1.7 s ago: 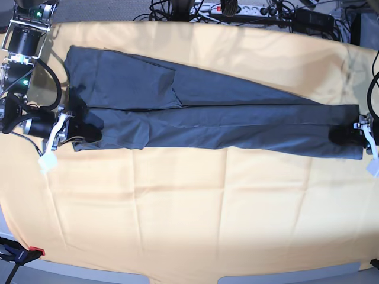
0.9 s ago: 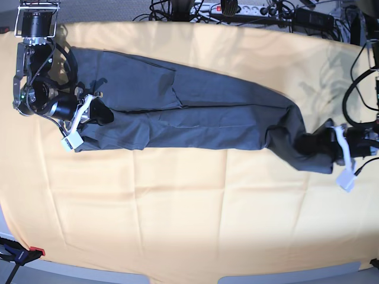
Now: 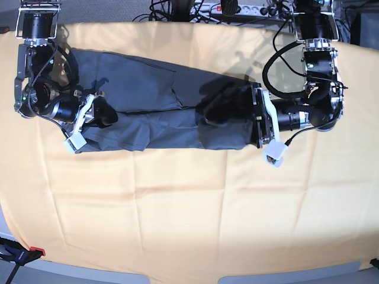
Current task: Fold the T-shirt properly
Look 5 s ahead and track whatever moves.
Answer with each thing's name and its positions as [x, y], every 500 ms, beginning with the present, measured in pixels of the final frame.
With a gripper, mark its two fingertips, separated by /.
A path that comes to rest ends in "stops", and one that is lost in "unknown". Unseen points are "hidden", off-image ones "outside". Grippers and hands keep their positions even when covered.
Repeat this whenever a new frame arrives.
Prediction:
robot's left gripper: [215, 132]/[209, 118] [237, 143]/[235, 139] [240, 121]/[240, 121] [267, 132]/[267, 132] [278, 137]/[278, 137] [278, 136]/[278, 136] [277, 134]/[277, 134] [276, 135]/[276, 134] [274, 131]/[274, 131] [272, 125]/[272, 125] [287, 125]/[287, 125]
robot's right gripper: [116, 114]/[111, 117] [120, 126]/[112, 131] [120, 147]/[114, 154] [175, 97]/[170, 106] [180, 87]/[174, 97] [177, 88]/[169, 100] [181, 96]/[181, 98] [170, 120]/[169, 121] [159, 132]/[158, 133] [155, 136]/[142, 154] [67, 120]/[50, 125]

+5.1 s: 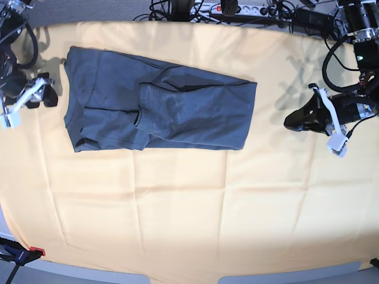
dark blue T-shirt: [152, 104] [152, 104] [153, 104] [136, 110] [118, 115] [107, 119] [112, 120] [142, 123] [155, 120] [161, 117] [165, 115]
robot's right gripper: [58, 108]/[41, 111] [86, 102]/[76, 101] [105, 107]/[97, 108] [89, 123]/[88, 123] [38, 141]/[36, 142] [43, 140]/[42, 140] [64, 141]/[63, 142] [138, 141]/[137, 143] [216, 110]/[203, 133] [201, 157]/[184, 183] [152, 145]/[152, 146]

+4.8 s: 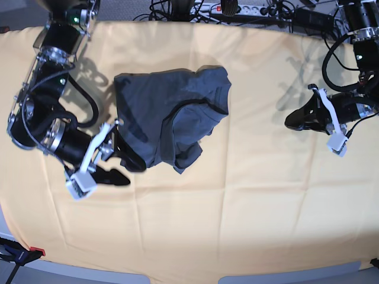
dark blue T-shirt: [165, 115] [165, 115] [166, 115] [166, 115] [167, 115] [170, 116] [172, 118] stops
robot's left gripper: [288, 125]/[288, 125] [287, 126]/[287, 126] [286, 127]/[286, 126] [286, 127]/[286, 126] [286, 127]/[286, 127] [286, 127]/[286, 126] [286, 127]/[286, 127] [284, 128]/[284, 128] [239, 95]/[239, 94] [207, 59]/[207, 58] [200, 69]/[200, 69]
robot's right gripper: [146, 169]/[132, 184] [174, 136]/[173, 137] [199, 176]/[198, 177] [157, 128]/[157, 128] [190, 137]/[190, 138] [192, 193]/[191, 194] [209, 152]/[209, 153] [207, 168]/[207, 169] [151, 183]/[150, 183] [137, 167]/[137, 168] [144, 161]/[144, 161]

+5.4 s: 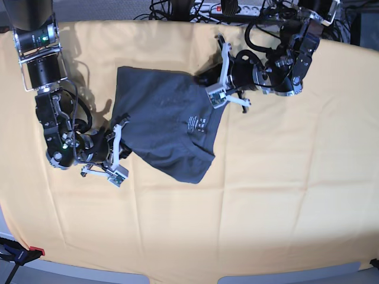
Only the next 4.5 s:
dark blue T-shirt: [169, 121] [165, 139] [166, 138] [167, 137] stops
robot's left gripper: [199, 80]/[199, 80] [209, 150]/[209, 150] [204, 174]/[204, 174] [229, 197]/[229, 197] [187, 165]/[187, 165] [190, 144]/[190, 144] [203, 132]/[203, 131] [241, 68]/[241, 67] outside outside
robot's right gripper: [134, 151]/[134, 151] [131, 125]/[130, 126] [140, 103]/[140, 104] [118, 142]/[117, 143] [148, 115]/[147, 116] [125, 94]/[124, 95] [86, 123]/[85, 123] [49, 86]/[48, 86] outside/[36, 0] outside

